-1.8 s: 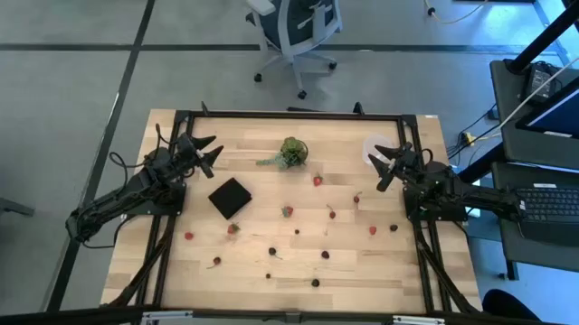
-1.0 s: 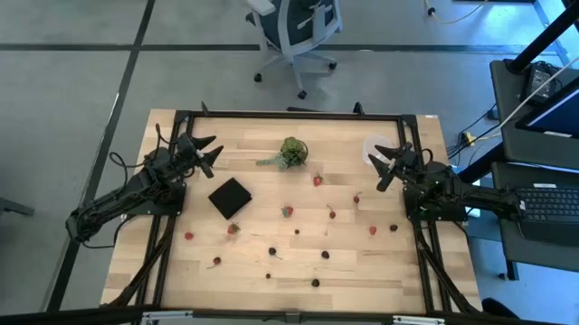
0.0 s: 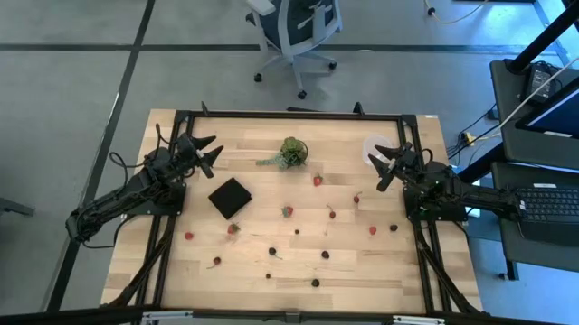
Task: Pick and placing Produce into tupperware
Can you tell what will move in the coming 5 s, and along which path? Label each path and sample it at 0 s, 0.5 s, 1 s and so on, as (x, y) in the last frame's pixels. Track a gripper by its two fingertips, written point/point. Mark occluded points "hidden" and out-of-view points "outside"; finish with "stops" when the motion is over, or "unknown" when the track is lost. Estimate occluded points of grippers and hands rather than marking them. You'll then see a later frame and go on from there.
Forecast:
robot's right gripper: (369, 155)/(375, 146) (369, 155)/(375, 146) (369, 155)/(375, 146) (369, 154)/(375, 146) (365, 165)/(368, 156) (361, 171)/(367, 164) (354, 194)/(360, 187) (352, 203)/(358, 194) (353, 204)/(359, 196) (355, 203)/(356, 200) (357, 178)/(358, 175)

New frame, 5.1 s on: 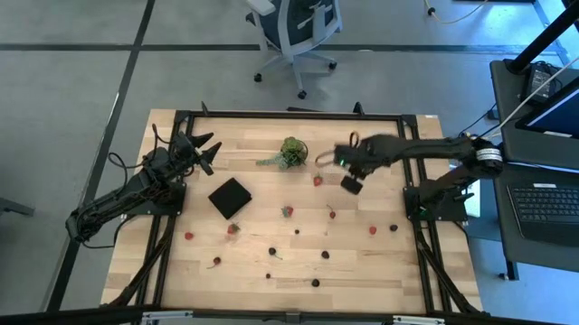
robot's right gripper: (357, 170)/(359, 167) (373, 142)/(375, 140) (373, 145)/(375, 143) (375, 150)/(378, 148) (374, 149)/(378, 147) (373, 150)/(380, 145) (369, 169)/(375, 163) (368, 208)/(373, 202) (367, 224)/(371, 218) (367, 224)/(372, 217) (363, 228)/(366, 216)

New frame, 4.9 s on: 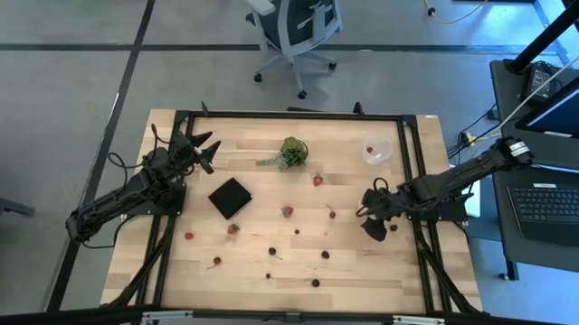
robot's right gripper: (362, 227)/(366, 215) (371, 231)/(372, 219) (373, 235)/(373, 223) (373, 235)/(373, 223) (373, 234)/(373, 227) (373, 220)/(374, 214) (378, 166)/(382, 162) (378, 141)/(383, 138) (375, 147)/(380, 145) (375, 153)/(380, 150) (374, 153)/(381, 150)

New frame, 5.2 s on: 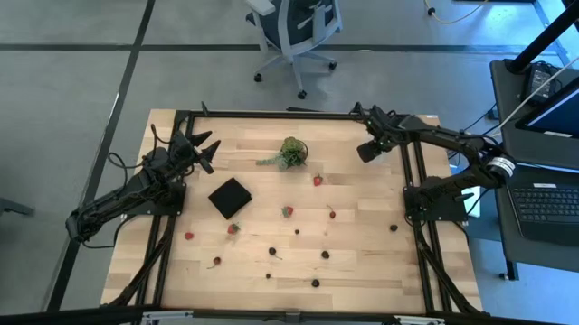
robot's right gripper: (373, 150)/(380, 147) (374, 158)/(379, 153) (380, 193)/(384, 186) (381, 213)/(386, 202) (382, 217)/(391, 207) (387, 225)/(396, 216) (387, 232)/(397, 224) (386, 234)/(397, 227) (387, 233)/(394, 228) (386, 232)/(390, 229) (370, 204)/(375, 200)

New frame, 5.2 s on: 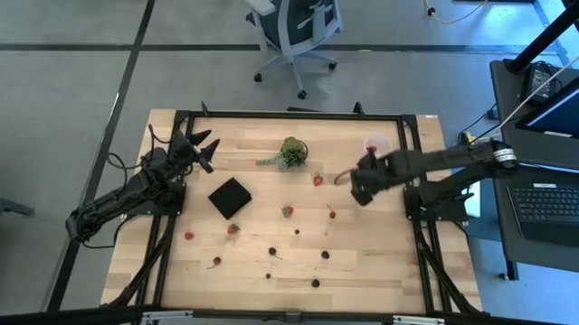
robot's right gripper: (370, 183)/(375, 179) (374, 152)/(379, 148) (372, 143)/(377, 140) (374, 150)/(379, 147) (372, 152)/(377, 150) (370, 153)/(379, 148) (359, 142)/(368, 135) (329, 190)/(331, 179) (328, 213)/(328, 201) (329, 218)/(329, 207) (329, 215)/(330, 209)

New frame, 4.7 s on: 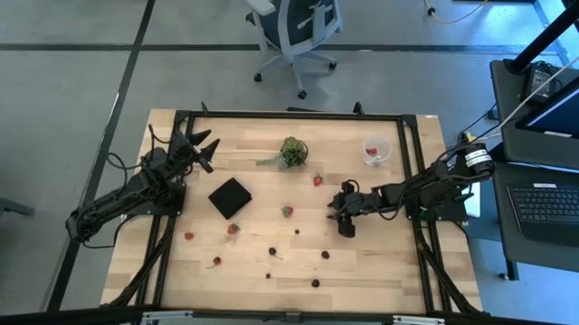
dark red cherry: (332, 214) (330, 210) (330, 210) (343, 179) (362, 151) hidden hidden hidden hidden hidden (371, 153)
robot's right gripper: (328, 218)/(329, 207) (329, 214)/(330, 210) (327, 212)/(327, 212) (330, 186)/(330, 186) (367, 150)/(367, 150) (375, 142)/(375, 142) (376, 148)/(376, 148) (373, 147)/(375, 145) (361, 140)/(370, 135) (339, 170)/(342, 160) (322, 180)/(324, 169)

